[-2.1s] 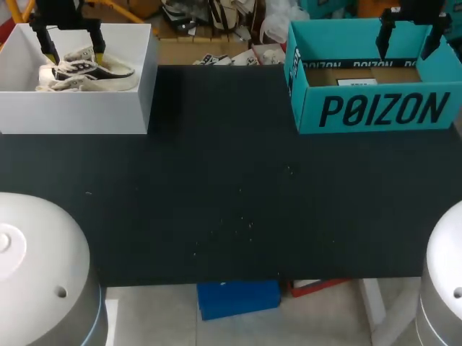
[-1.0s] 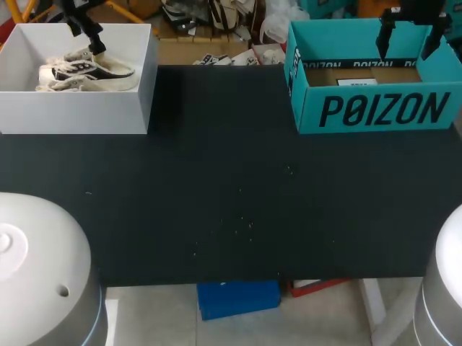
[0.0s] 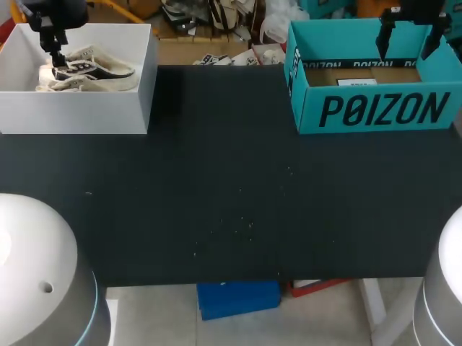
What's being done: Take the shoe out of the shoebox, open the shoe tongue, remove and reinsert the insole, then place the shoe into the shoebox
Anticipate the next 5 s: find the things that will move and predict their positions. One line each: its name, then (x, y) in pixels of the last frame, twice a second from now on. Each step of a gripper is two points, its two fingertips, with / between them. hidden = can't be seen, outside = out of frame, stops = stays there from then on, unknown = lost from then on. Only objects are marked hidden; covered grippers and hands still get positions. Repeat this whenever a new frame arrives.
black and cream canvas shoe: (79, 99) (79, 99) (79, 99) (79, 99) (79, 85) (77, 62) (88, 44) (149, 56) (205, 106) (210, 133) (214, 160)
robot's left gripper: (64, 44)/(66, 68) (63, 60)/(65, 75) (73, 73)/(74, 84) (81, 85)/(81, 94) (85, 92)/(85, 93) (78, 63)/(78, 63) (87, 24)/(87, 25) (154, 35)/(154, 36) (214, 90)/(214, 91) (230, 123)/(230, 124) (224, 155)/(224, 156)

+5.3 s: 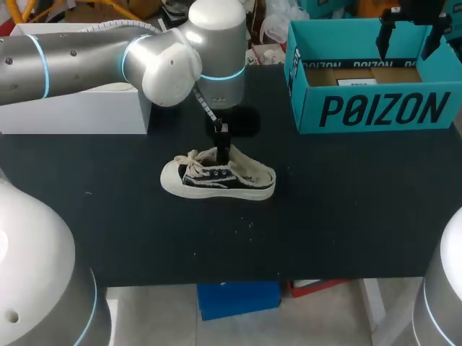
robot's left gripper: (224, 162)/(224, 166) (228, 133)/(225, 158) (191, 132)/(182, 162) (185, 133)/(177, 164) stops
robot's right gripper: (383, 59)/(420, 59) (383, 59)/(420, 59) (383, 59)/(420, 59) (383, 59)/(420, 59) (380, 60)/(416, 59) (384, 67)/(412, 56) (384, 84)/(398, 62) (362, 109)/(367, 80) (330, 137)/(333, 104) (308, 159)/(307, 126) (277, 182)/(277, 150)

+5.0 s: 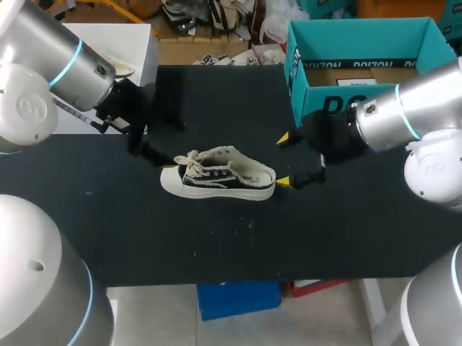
robot's left gripper: (184, 133)/(177, 165) (184, 133)/(177, 165) (184, 133)/(177, 165) (184, 133)/(177, 165) (184, 133)/(177, 165) (185, 133)/(177, 165) (196, 142)/(202, 167) (199, 146)/(212, 166) (201, 150)/(228, 162) (209, 153)/(244, 160) (206, 158)/(242, 163)
robot's right gripper: (277, 182)/(277, 150) (266, 189)/(267, 158) (264, 192)/(268, 162) (259, 192)/(263, 163) (254, 196)/(257, 168) (250, 194)/(254, 171) stops

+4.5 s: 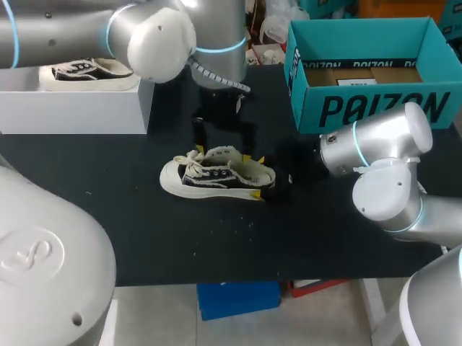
robot's left gripper: (209, 153)/(244, 160) (206, 158)/(242, 163) (207, 160)/(240, 171) (204, 162)/(236, 173) (202, 164)/(225, 173) (215, 166)/(216, 166) (216, 157)/(217, 157) (213, 151)/(214, 151) (202, 152)/(203, 152) (187, 158)/(188, 158) (174, 166)/(179, 166)

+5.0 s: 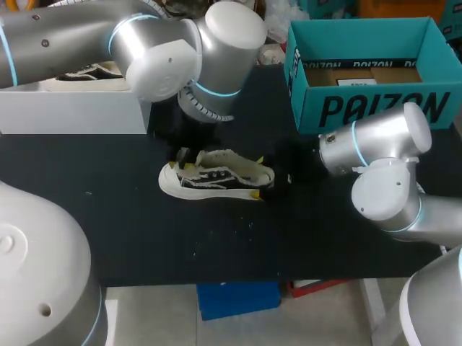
robot's left gripper: (174, 166)/(179, 166) (150, 170)/(183, 172) (144, 170)/(180, 171) (140, 170)/(176, 170) (147, 154)/(185, 157) (184, 127)/(197, 132) (201, 125)/(201, 125) (214, 127)/(214, 127) (215, 132)/(215, 132) (220, 142)/(220, 142) (226, 160)/(226, 160)

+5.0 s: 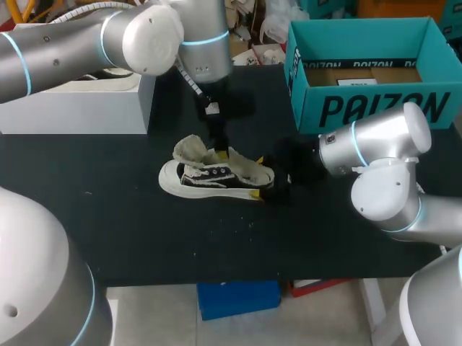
robot's left gripper: (226, 160)/(226, 160) (228, 163)/(228, 163) (225, 163)/(225, 163) (224, 177)/(224, 177) (225, 187)/(225, 187) (226, 191)/(226, 191) (226, 189)/(225, 192) (224, 190)/(224, 194) (220, 185)/(221, 195) (215, 184)/(215, 191) (215, 186)/(215, 191)

